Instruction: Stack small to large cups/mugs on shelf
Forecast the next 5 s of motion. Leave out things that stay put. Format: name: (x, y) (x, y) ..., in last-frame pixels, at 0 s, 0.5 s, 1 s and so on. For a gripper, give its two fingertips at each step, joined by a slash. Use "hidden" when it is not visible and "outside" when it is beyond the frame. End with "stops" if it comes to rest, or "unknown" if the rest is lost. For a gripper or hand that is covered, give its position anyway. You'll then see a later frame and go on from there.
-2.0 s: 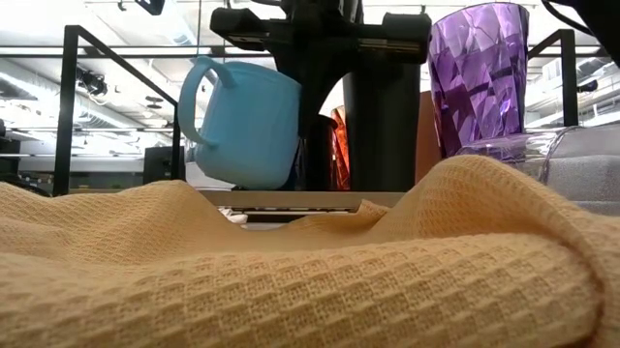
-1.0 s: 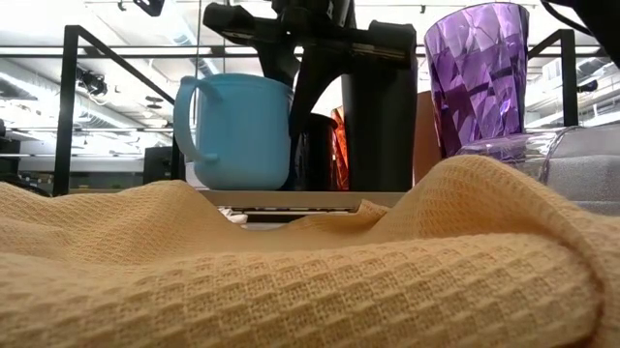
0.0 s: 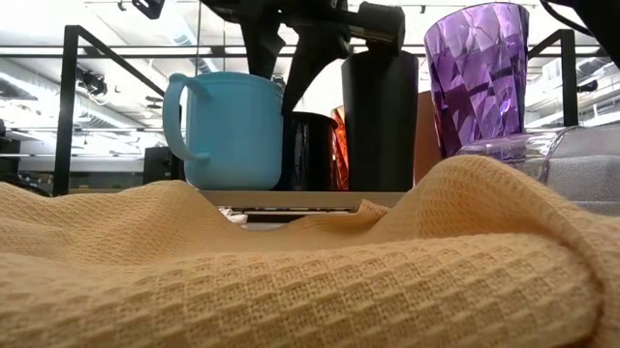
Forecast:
light blue mug: (227, 130) (222, 130) (222, 130) (222, 130) (222, 130) (226, 131) (240, 132) (258, 133) stops
robot's right gripper: (258, 104)/(283, 111) (265, 83)/(290, 90) (238, 61)/(260, 71) (235, 75)/(256, 83) (234, 78)/(257, 87) (246, 83)/(271, 90) (257, 88)/(282, 94) (269, 92)/(295, 97) (259, 62)/(284, 69) outside outside

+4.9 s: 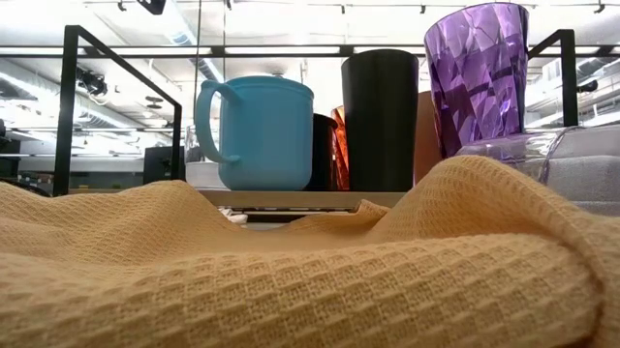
robot's right gripper: outside outside outside outside outside outside outside (571, 43)/outside (495, 70)/(564, 120) (545, 78)/(618, 121) outside

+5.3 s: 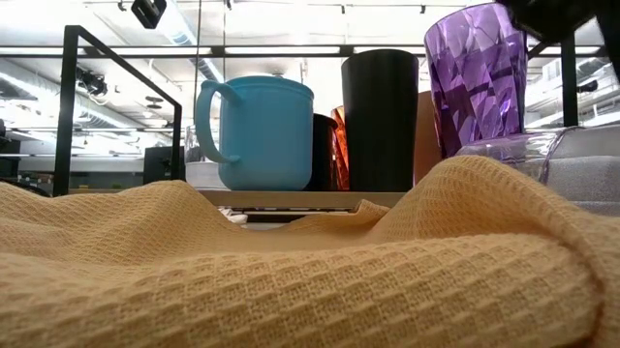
clear footed mug: (566, 177) (586, 171) (599, 164) (588, 171) (585, 175) (594, 176) (598, 175) (587, 166) (588, 155) (595, 147) hidden
robot's right gripper: outside outside outside outside outside outside outside outside (561, 18)/(561, 18) outside outside

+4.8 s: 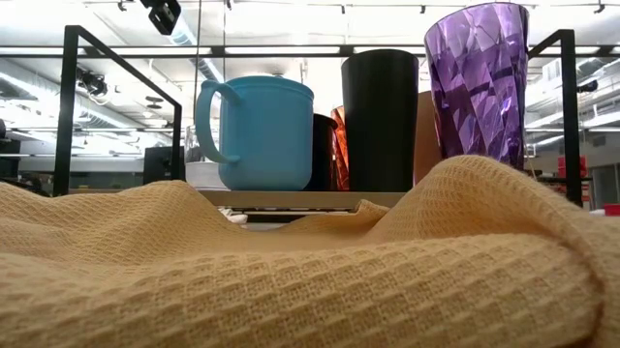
clear footed mug: hidden hidden hidden hidden hidden (605, 155) (614, 128) hidden hidden hidden hidden

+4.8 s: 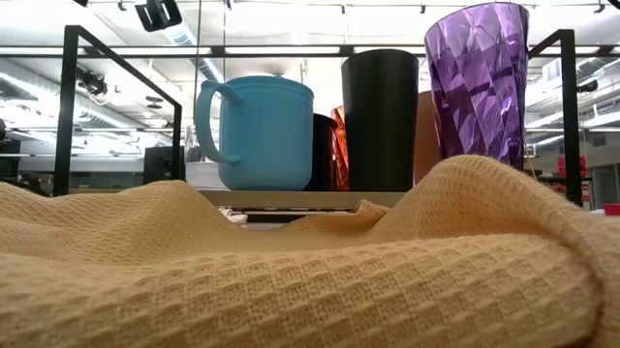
clear footed mug: hidden hidden hidden hidden hidden hidden (173, 43) (173, 54) (175, 74) (183, 92) (183, 110)
robot's left gripper: outside outside outside outside outside outside (193, 41)/(193, 41) (198, 62)/(197, 62) (197, 83)/(196, 82) (207, 103)/(206, 102) (208, 108)/(207, 107)

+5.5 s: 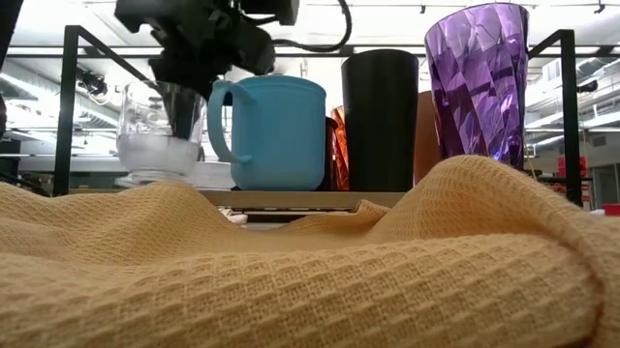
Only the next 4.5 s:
clear footed mug: (160, 134) (177, 132) (176, 139) stops
robot's left gripper: (181, 137)/(180, 136) (198, 137)/(197, 136) (198, 138)/(196, 136) (193, 140)/(185, 135) (193, 123)/(185, 116) (237, 45)/(229, 31) outside outside (195, 2)/outside (177, 24)/(174, 16)

